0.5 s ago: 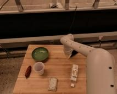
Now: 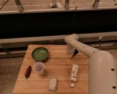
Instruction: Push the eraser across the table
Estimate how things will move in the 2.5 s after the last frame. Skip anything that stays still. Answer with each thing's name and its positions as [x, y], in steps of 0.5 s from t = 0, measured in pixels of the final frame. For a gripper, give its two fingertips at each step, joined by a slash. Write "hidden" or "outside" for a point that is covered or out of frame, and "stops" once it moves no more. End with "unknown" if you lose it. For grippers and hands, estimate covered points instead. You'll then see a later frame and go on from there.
black eraser: [74, 52] [75, 52] [75, 51] [76, 51] [77, 50] [78, 50]
robot's right gripper: [69, 58]/[69, 58] [70, 58]/[69, 58] [70, 58]/[70, 57] [72, 57]/[72, 56] [74, 56]/[74, 55] [77, 55]/[76, 54]

